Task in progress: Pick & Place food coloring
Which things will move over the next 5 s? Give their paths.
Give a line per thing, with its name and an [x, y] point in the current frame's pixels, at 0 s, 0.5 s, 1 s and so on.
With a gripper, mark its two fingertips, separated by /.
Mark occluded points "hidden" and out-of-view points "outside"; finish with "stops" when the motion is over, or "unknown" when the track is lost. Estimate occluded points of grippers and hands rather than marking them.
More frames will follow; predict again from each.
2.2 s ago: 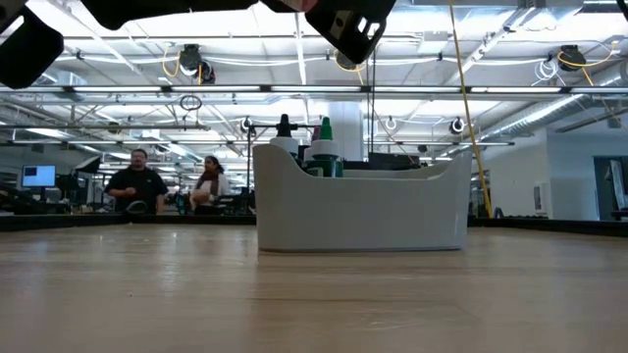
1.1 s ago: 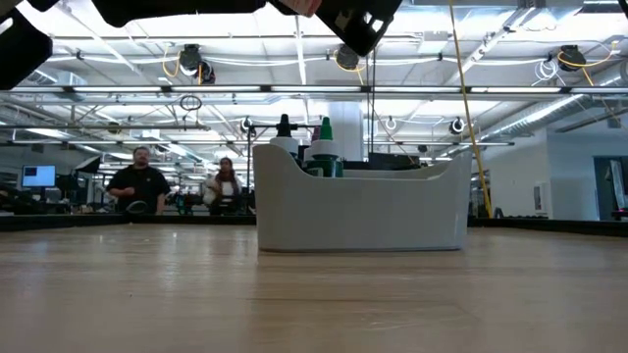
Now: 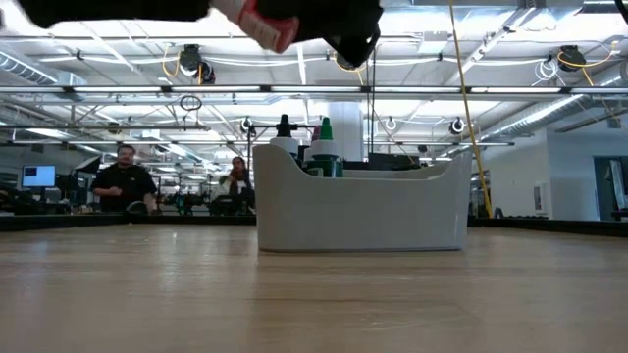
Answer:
red food coloring bottle: [253, 17] [251, 24] [249, 31] [246, 38] [248, 26] hidden hidden [381, 6] [383, 56] hidden hidden
robot's left gripper: outside/[219, 10] outside/[229, 35] [264, 21]/[248, 39] [259, 31]/[243, 49] [255, 20]/[240, 38] outside outside outside [401, 70]/[403, 66] [387, 121]/[391, 119] [371, 163]/[375, 162]
robot's right gripper: [254, 39]/[256, 52] [241, 33]/[244, 47] [246, 40]/[248, 54] [243, 26]/[249, 61] [307, 34]/[313, 64] [406, 18]/[407, 27] [454, 73]/[454, 73] [457, 87]/[457, 87] [498, 99]/[498, 99] [514, 102]/[514, 102] [516, 94]/[516, 94]

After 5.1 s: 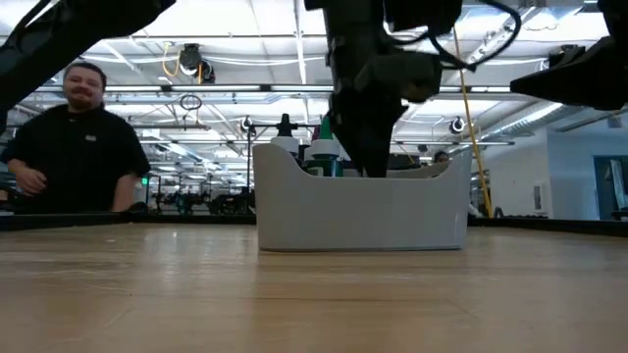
robot's left gripper: [370, 178]/[374, 178] [377, 200]/[382, 200] [378, 209]/[382, 210] [373, 201]/[383, 201] outside outside outside outside outside [130, 31]/[130, 31] [137, 55]/[137, 55]
robot's right gripper: [518, 92]/[518, 92] [520, 88]/[520, 88] [520, 88]/[520, 88] [520, 88]/[520, 88] [523, 84]/[523, 84] [530, 82]/[530, 82] [540, 79]/[540, 79] [549, 68]/[549, 68] [534, 55]/[534, 55] [544, 58]/[544, 58] [552, 69]/[552, 69]

